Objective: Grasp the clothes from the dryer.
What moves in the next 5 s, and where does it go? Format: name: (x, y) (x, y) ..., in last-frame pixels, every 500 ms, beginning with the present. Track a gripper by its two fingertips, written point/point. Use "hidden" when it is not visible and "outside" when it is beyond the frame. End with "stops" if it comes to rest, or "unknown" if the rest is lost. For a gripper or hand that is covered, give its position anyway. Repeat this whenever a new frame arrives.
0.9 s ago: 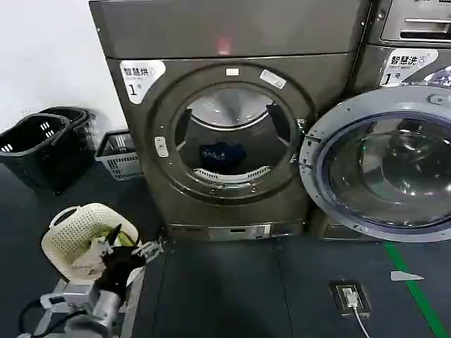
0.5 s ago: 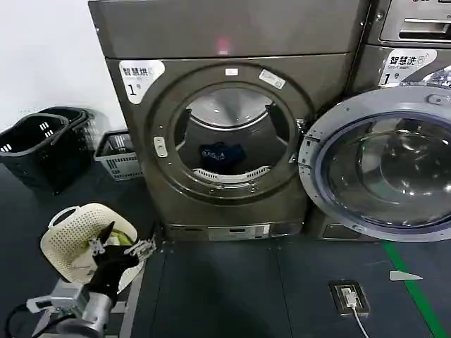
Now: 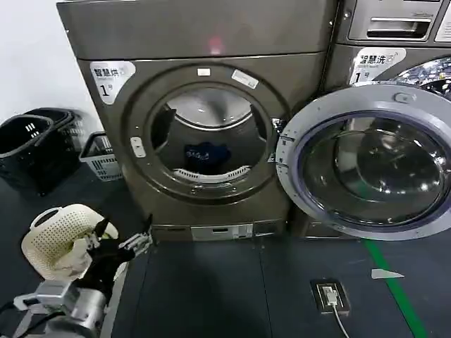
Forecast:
dark blue garment: (206, 157) (195, 158) (187, 158) (185, 159) (185, 166) (181, 174) (179, 184) (178, 193) (178, 202) (175, 211) (174, 215)
robot's left gripper: (107, 224)/(139, 223) (110, 222)/(142, 223) (113, 221)/(146, 223) (111, 217)/(144, 219) (110, 216)/(144, 218) (112, 216)/(146, 218) (112, 215)/(145, 218) (113, 216)/(146, 218) (114, 216)/(148, 218) (114, 215)/(147, 217) (126, 199)/(156, 202)

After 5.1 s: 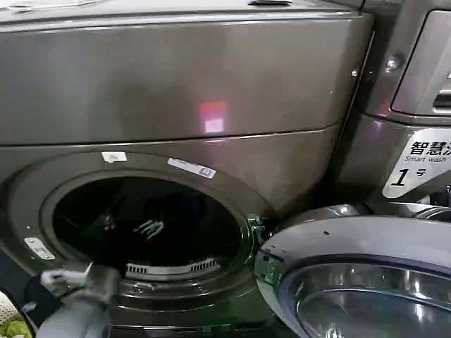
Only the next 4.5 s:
dark blue garment: (173, 215) (173, 215) (173, 215) (173, 215) (173, 215) (173, 215) (184, 212) (190, 206) (182, 212) (179, 218)
robot's left gripper: (132, 193)/(159, 195) (160, 159)/(181, 161) (198, 160)/(212, 172) (197, 181)/(200, 199) (180, 202)/(178, 217) (173, 217)/(173, 217) (184, 212)/(184, 212) (214, 174)/(214, 174) (183, 154)/(183, 154) (164, 157)/(164, 157)

